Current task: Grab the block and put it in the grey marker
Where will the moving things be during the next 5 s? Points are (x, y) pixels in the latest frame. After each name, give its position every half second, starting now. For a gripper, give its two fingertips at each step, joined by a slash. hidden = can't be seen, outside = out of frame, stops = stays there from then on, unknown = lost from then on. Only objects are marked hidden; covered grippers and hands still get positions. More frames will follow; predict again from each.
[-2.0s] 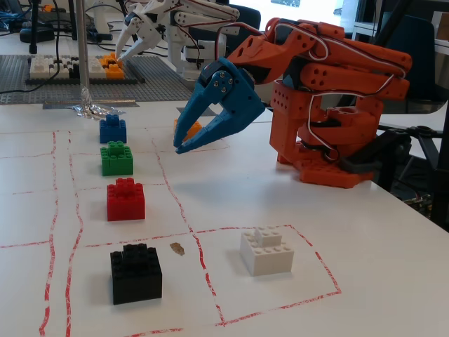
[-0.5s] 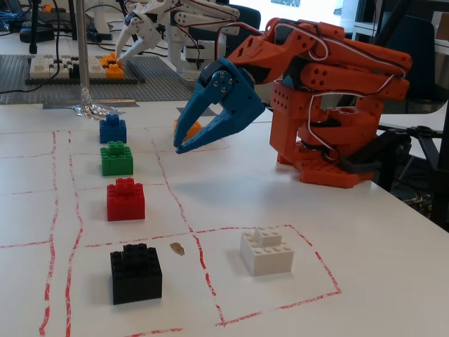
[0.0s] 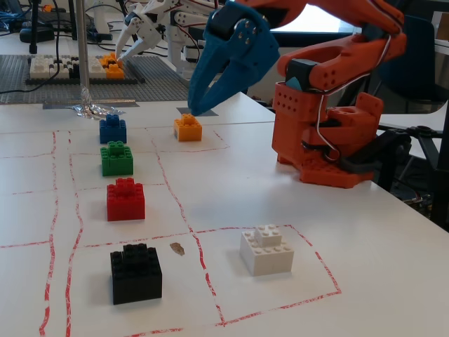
white lego block: (267, 251) (267, 251) (267, 251) (267, 251) (267, 251) (267, 251) (263, 245) (261, 241) (265, 173) (222, 96) (212, 76)
blue gripper: (191, 109)/(194, 114) (257, 127)/(261, 121) (286, 183)/(273, 166) (309, 234)/(282, 206) (302, 262)/(272, 225) (298, 274)/(268, 234) (275, 269)/(257, 234) (269, 263)/(254, 233) (265, 192)/(266, 171) (205, 111)/(241, 98) (196, 86)/(227, 76)

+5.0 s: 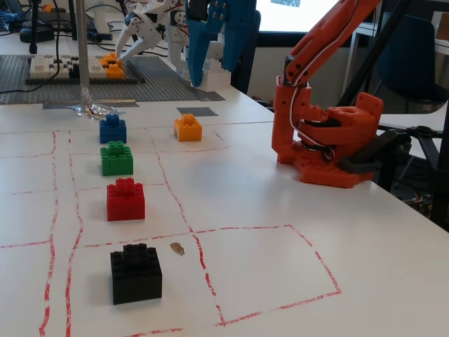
white lego block: (212, 76) (210, 87) (203, 94) (200, 101) (198, 104) stops
blue gripper: (196, 86)/(227, 76) (196, 95)/(226, 88) (189, 101)/(216, 97) (187, 108)/(212, 105) (181, 111)/(212, 110) (182, 99)/(222, 103) (209, 76)/(225, 76) (206, 100)/(214, 101) (196, 136)/(200, 140) (187, 156)/(189, 161) (181, 150)/(182, 156)

